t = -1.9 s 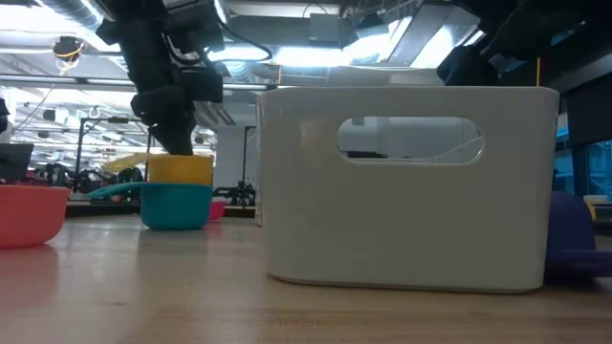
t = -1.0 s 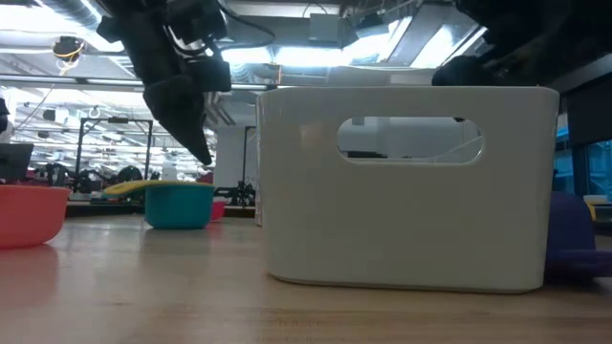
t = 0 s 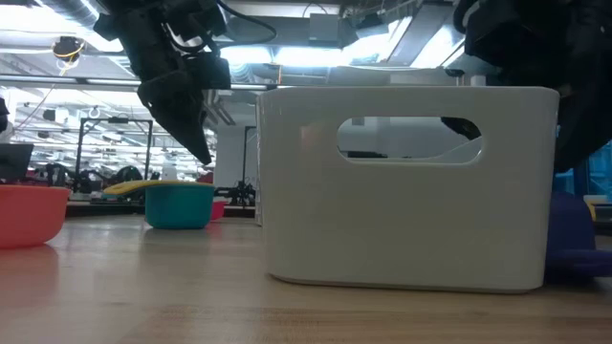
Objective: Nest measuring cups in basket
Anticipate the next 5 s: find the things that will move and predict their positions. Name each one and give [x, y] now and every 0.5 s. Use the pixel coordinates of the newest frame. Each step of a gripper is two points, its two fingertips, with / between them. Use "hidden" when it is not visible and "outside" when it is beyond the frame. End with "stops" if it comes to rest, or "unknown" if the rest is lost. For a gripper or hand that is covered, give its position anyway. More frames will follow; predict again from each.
white plastic basket: [408, 188] [408, 188] [408, 188] [408, 188] [371, 187] [358, 186] [354, 186] stops
purple measuring cup: [558, 239] [558, 239] [558, 239] [558, 239] [548, 239] stops
robot's right gripper: [557, 173]/[478, 186] [586, 156]/[495, 183] [553, 169]/[478, 184] [555, 182]/[479, 194] [558, 216]/[472, 219] [557, 213]/[471, 218] [556, 212]/[470, 218] [551, 211]/[473, 218] [559, 191]/[481, 202] [569, 152]/[488, 173] [565, 151]/[483, 173]

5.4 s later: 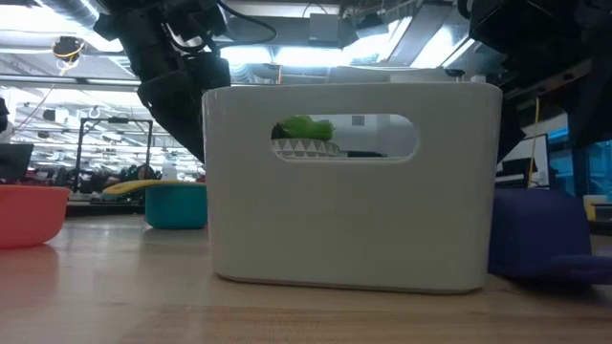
purple measuring cup: [545, 238] [545, 238] [545, 238] [544, 237] [547, 213] [531, 125] [464, 46] [413, 54] [397, 61] stops
robot's left gripper: [210, 161]/[209, 161] [210, 161]/[209, 161] [210, 161]/[209, 160] [211, 161]/[209, 160] [211, 161]/[210, 160] [226, 153]/[225, 151] [267, 99]/[264, 92] outside outside [353, 7]/[354, 10] [347, 24]/[348, 26]
robot's right gripper: [574, 148]/[479, 174] [551, 131]/[463, 170] [554, 188]/[461, 210] [552, 249]/[463, 244] [558, 240]/[477, 242] [601, 122]/[520, 155] [445, 38]/[428, 82] [404, 37]/[421, 89] [388, 49]/[417, 92] [390, 44]/[420, 89] [392, 42]/[418, 89]

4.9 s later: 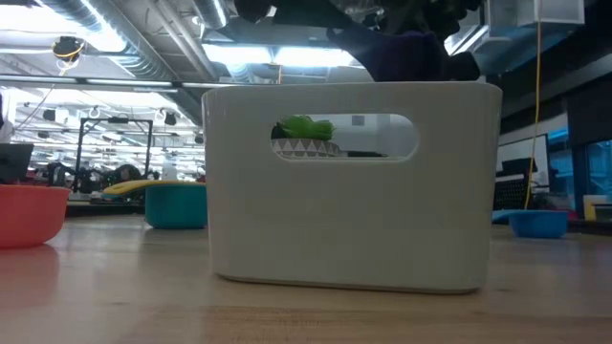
teal measuring cup: [174, 205] [174, 205] [174, 205] [174, 205] [174, 205] [174, 205] [174, 205] [174, 205] [174, 205] [177, 205] [189, 203]
yellow measuring cup: [170, 197] [170, 197] [170, 197] [170, 197] [170, 197] [170, 197] [170, 197] [170, 197] [170, 197] [173, 196] [186, 193]
purple measuring cup: [398, 58] [398, 58] [395, 60] [392, 61] [383, 32] hidden [214, 48] [204, 89] [194, 134] [194, 153] [198, 169]
robot's left gripper: [348, 20]/[349, 22] [347, 30]/[348, 30] [348, 31]/[348, 31] [347, 35]/[347, 35] [343, 6]/[343, 6] outside outside [163, 61]/[163, 61] [158, 91]/[158, 91] [160, 112]/[160, 112] [166, 126]/[167, 124]
robot's right gripper: [391, 43]/[419, 89] [392, 42]/[418, 89] [391, 43]/[416, 93] [399, 35]/[417, 85] [445, 43]/[452, 80] [443, 49]/[444, 77] [433, 43]/[429, 70] stops

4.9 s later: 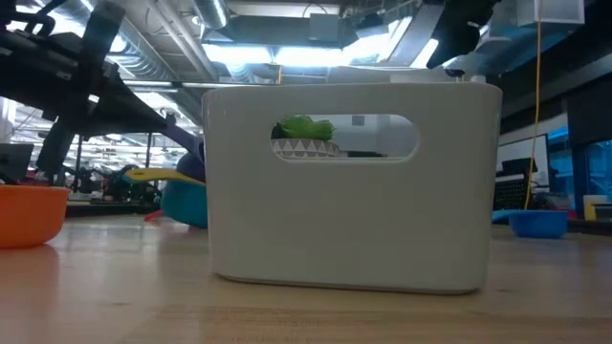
purple measuring cup: [198, 167] [197, 175] [196, 183] [195, 189] [194, 191] stops
robot's left gripper: [167, 125]/[167, 124] [165, 133]/[167, 130] [166, 156]/[177, 140] [161, 166]/[172, 151] [177, 103]/[182, 87] [191, 30]/[189, 14] [75, 85]/[68, 69] [29, 137]/[16, 129] [27, 160]/[13, 157] [26, 181]/[12, 178] [19, 204]/[6, 203]
robot's right gripper: [433, 42]/[429, 69] [433, 42]/[429, 69] [433, 42]/[429, 69] [433, 42]/[429, 69] [438, 36]/[431, 67] [467, 52]/[456, 81] [487, 122]/[484, 140] [489, 148]/[487, 162] stops

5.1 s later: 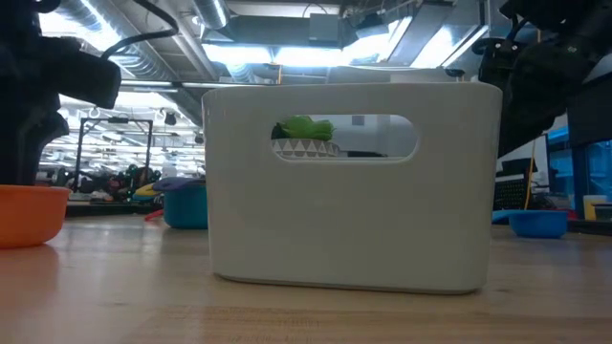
orange measuring cup: [17, 216] [17, 215] [17, 215] [23, 181] [108, 45] [209, 15] [224, 57] [217, 111] [204, 145] [191, 171] [192, 185]
robot's left gripper: [19, 204]/[6, 203] [30, 203]/[22, 202] [27, 202]/[26, 202] [37, 172]/[37, 172] [134, 35]/[133, 34] [244, 9]/[244, 8] [246, 68]/[246, 68] [228, 107]/[228, 107] [207, 141]/[207, 141] [200, 158]/[200, 157] [199, 159]/[201, 158]

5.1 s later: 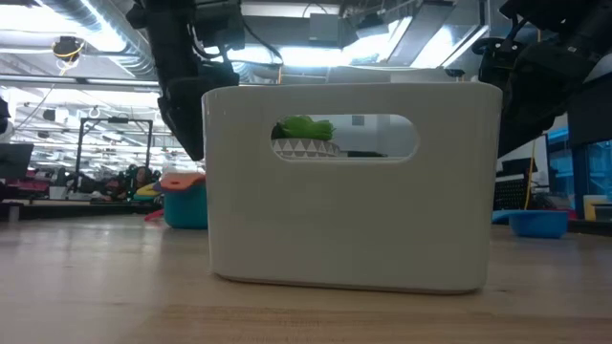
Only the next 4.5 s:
blue measuring cup: [535, 223] [535, 223] [535, 223] [535, 223] [535, 223] [535, 223] [535, 223] [500, 191] [465, 160] [430, 128]
robot's left gripper: [198, 159]/[201, 158] [198, 159]/[201, 158] [198, 159]/[201, 158] [198, 159]/[201, 158] [198, 159]/[201, 158] [198, 159]/[201, 158] [198, 159]/[201, 158] [201, 158]/[205, 157] [216, 143]/[219, 141] [240, 114]/[242, 108]
robot's right gripper: [490, 148]/[487, 162] [495, 149]/[497, 167] [511, 170]/[523, 173] [525, 200]/[535, 196] [528, 221]/[535, 213] [528, 233]/[532, 226] [530, 231]/[531, 228] [530, 229]/[530, 229] [495, 192]/[495, 191] [441, 130]/[441, 131]

